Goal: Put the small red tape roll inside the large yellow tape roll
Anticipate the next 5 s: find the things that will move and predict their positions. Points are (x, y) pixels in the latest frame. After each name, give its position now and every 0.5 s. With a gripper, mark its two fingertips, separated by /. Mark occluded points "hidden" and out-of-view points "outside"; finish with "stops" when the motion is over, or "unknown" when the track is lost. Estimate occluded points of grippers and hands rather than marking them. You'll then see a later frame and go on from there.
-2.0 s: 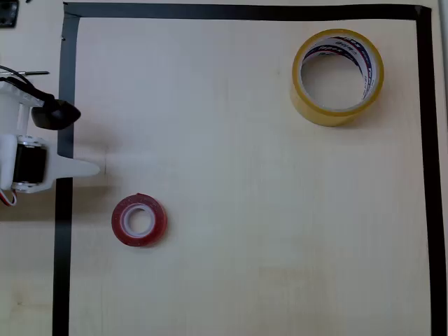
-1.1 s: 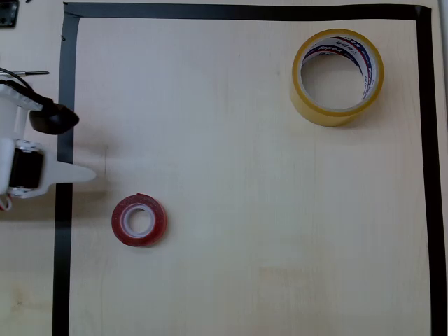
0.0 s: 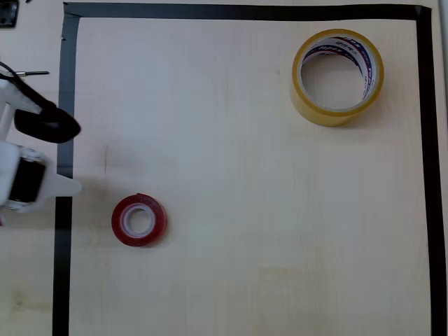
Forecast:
small red tape roll: (139, 220) (139, 220) (139, 220) (139, 220) (139, 220) (138, 220) (134, 216) (137, 183) (172, 122) (216, 96) (259, 82)
gripper: (78, 186)/(78, 186) (88, 201)/(88, 201) (100, 206)/(121, 214) (108, 206)/(130, 214) (108, 210)/(130, 218) (109, 211)/(130, 218) (110, 211)/(118, 214) (106, 187)/(114, 189) (144, 126)/(152, 125) (201, 97)/(210, 94) (237, 87)/(245, 85)

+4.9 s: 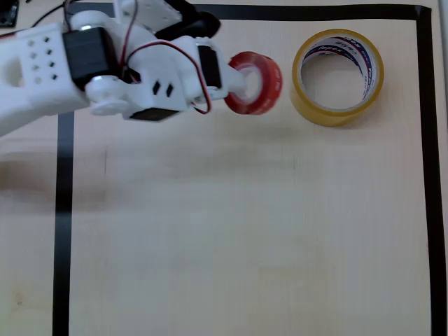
small red tape roll: (253, 83) (282, 77) (313, 54) (337, 55) (383, 115) (391, 143) (389, 162) (387, 175) stops
gripper: (231, 91)/(239, 88) (268, 80)/(276, 77) (295, 67)/(303, 64) (320, 58)/(328, 55) (339, 93)/(364, 86) (327, 92)/(357, 84) (319, 159)/(350, 161) (286, 174)/(326, 180) (249, 157)/(253, 157) (311, 148)/(311, 148) (274, 204)/(274, 204)

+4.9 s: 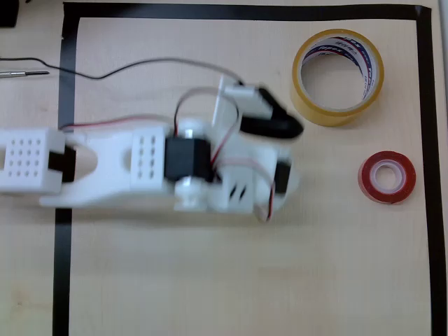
gripper: (288, 184)/(288, 184) (242, 189)/(242, 189) (259, 169)/(259, 169) (362, 174)/(362, 174) (398, 179)/(398, 179) (398, 174)/(398, 174) (385, 179)/(385, 179) (371, 171)/(371, 171) (371, 176)/(371, 176) (371, 168)/(371, 168) (355, 177)/(355, 177)

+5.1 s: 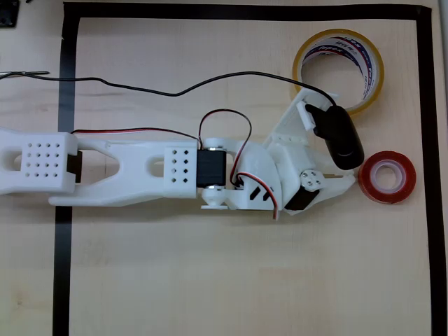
small red tape roll: (387, 177) (387, 177) (387, 177) (388, 177) (389, 177) (389, 176) (389, 176) (389, 176) (389, 176) (389, 176) (359, 177)
large yellow tape roll: (337, 78) (337, 78) (337, 78) (337, 76) (337, 75) (337, 73) (337, 67) stops
gripper: (356, 177)/(356, 177) (376, 170)/(376, 170) (365, 198)/(365, 198) (365, 185)/(365, 185) (376, 181)/(376, 181) (371, 179)/(371, 179) (349, 176)/(349, 176) (335, 177)/(335, 177) (310, 189)/(310, 189) (285, 189)/(285, 189) (290, 180)/(290, 180)

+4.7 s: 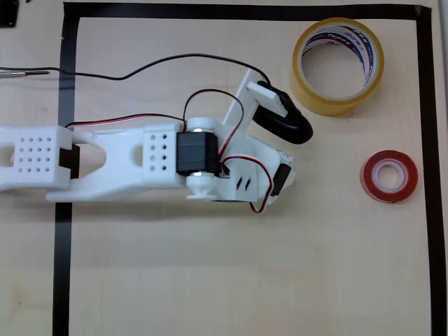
small red tape roll: (389, 176) (338, 178) (287, 180) (287, 180) (287, 180) (287, 180) (287, 180) (288, 182) (288, 182) (288, 182) (269, 165)
gripper: (288, 174)/(288, 175) (287, 180)/(287, 181) (290, 216)/(290, 216) (313, 201)/(313, 201) (228, 170)/(228, 170) (221, 176)/(252, 176) (230, 166)/(271, 159) (234, 168)/(273, 159) (237, 181)/(276, 173) (248, 196)/(287, 188) (226, 190)/(235, 188)

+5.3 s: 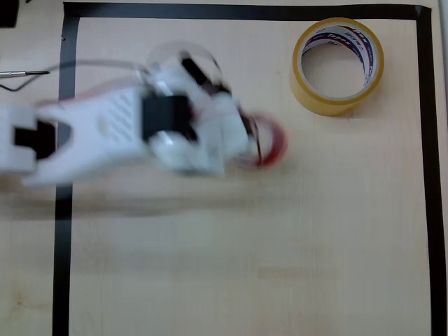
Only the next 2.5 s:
small red tape roll: (260, 140) (278, 4) (311, 28) (328, 44) (334, 56) (340, 69)
gripper: (235, 154)/(244, 151) (267, 25)/(274, 16) (307, 55)/(314, 49) (313, 69)/(323, 60) (296, 84)/(306, 77) (208, 97)/(208, 97)

